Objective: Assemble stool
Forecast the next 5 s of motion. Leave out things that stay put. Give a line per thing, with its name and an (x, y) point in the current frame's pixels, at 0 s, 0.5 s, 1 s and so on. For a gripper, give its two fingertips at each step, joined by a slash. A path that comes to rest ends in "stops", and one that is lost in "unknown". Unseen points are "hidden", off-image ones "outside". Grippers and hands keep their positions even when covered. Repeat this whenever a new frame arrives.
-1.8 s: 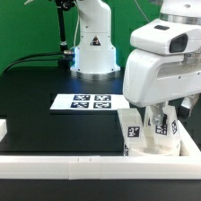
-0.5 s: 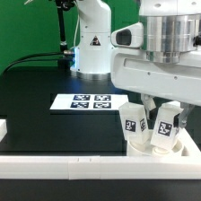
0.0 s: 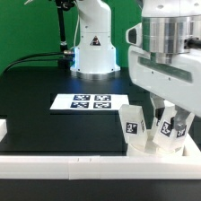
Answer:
white stool leg: (173, 131) (181, 134) (185, 135) (183, 135) (166, 130) (168, 132) stops
round white stool seat: (155, 148) (156, 149) (155, 146) (153, 145) (146, 150) stops
white stool leg: (133, 127) (133, 127) (138, 124) (138, 123) (126, 130) stops
white stool leg: (164, 120) (162, 120) (164, 118) (162, 117) (149, 120) stops
gripper: (162, 119)/(177, 126) (176, 121)/(176, 129) (179, 121)/(176, 129) (192, 127)/(189, 130) (195, 119)/(196, 123) (185, 102)/outside (176, 104)/outside (176, 104)/outside (173, 104)/outside (166, 108)/outside (161, 108)/(199, 107)

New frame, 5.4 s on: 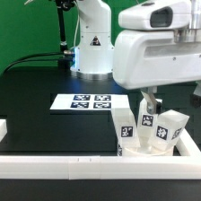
white stool leg: (168, 132) (168, 132) (168, 132) (169, 132) (170, 133) (168, 133) (167, 133) (166, 133) (165, 131) (161, 131) (154, 132)
round white stool seat: (146, 150) (146, 150) (146, 150) (146, 150) (147, 150) (152, 150) (155, 150) (155, 150) (154, 148) (152, 147) (149, 148)
white stool leg: (126, 130) (126, 130) (126, 130) (127, 130) (128, 130) (132, 130) (134, 130) (134, 130) (134, 128) (131, 126) (127, 125)
white stool leg: (149, 120) (149, 120) (149, 120) (149, 120) (150, 120) (157, 120) (161, 121) (161, 121) (160, 119) (163, 120) (167, 122)
gripper: (159, 112)/(193, 107) (163, 119)/(192, 112) (159, 126)/(187, 117) (156, 129)/(186, 121) (161, 126)/(179, 124) (161, 125)/(182, 129) (160, 125)/(176, 131) (169, 123)/(168, 129) (171, 122)/(165, 132) (171, 110)/(181, 115) (165, 111)/(192, 113)

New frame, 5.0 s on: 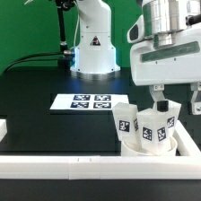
white stool leg: (154, 132) (154, 132) (154, 132) (154, 132) (154, 132) (154, 133) (158, 133) (164, 134) (166, 135) (169, 137) (175, 136)
round white stool seat: (149, 148) (149, 148) (149, 148) (149, 148) (149, 148) (148, 147) (150, 147) (154, 147) (155, 148) stops
white stool leg: (127, 125) (127, 125) (127, 125) (127, 125) (127, 125) (126, 125) (128, 125) (133, 125) (134, 126) (134, 126) (134, 129)
white stool leg: (167, 122) (167, 122) (167, 122) (167, 122) (167, 122) (167, 122) (169, 122) (172, 122) (173, 122) (173, 122) (161, 121)
gripper: (165, 111)/(192, 113) (152, 106)/(194, 105) (137, 113)/(177, 109) (144, 119)/(175, 113) (141, 128)/(174, 122) (142, 129)/(170, 124) (146, 127)/(167, 127) (154, 126)/(172, 131) (156, 126)/(169, 132) (161, 125)/(162, 133) (175, 125)/(168, 131)

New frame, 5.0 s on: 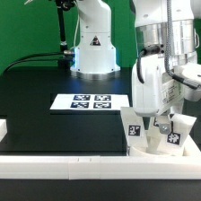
white stool leg: (175, 136) (176, 135) (176, 135) (176, 135) (176, 135) (176, 135) (176, 135) (176, 135) (175, 136) (169, 137) (154, 138)
white stool leg: (134, 129) (135, 130) (135, 130) (135, 130) (135, 130) (135, 130) (135, 130) (135, 130) (135, 128) (135, 124) (138, 120)
white stool leg: (161, 121) (160, 121) (160, 121) (160, 121) (160, 121) (160, 121) (160, 121) (160, 121) (162, 120) (169, 121) (178, 126)
gripper: (175, 125)/(168, 131) (178, 120)/(174, 129) (179, 112)/(198, 119) (166, 114)/outside (160, 117)/outside (169, 116)/outside (166, 118)/(192, 110) (166, 131)/(186, 121) (168, 132)/(182, 127) (160, 131)/(178, 130) (144, 129)/(164, 133)

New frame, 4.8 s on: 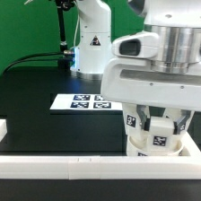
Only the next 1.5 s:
white stool leg: (160, 139) (145, 137) stops
white stool leg: (136, 121) (142, 119) stops
white stool leg: (176, 124) (179, 129) stops
gripper: (150, 130)/(171, 133) (141, 128)/(159, 133) (137, 114)/(171, 123) (128, 77)/(165, 80)

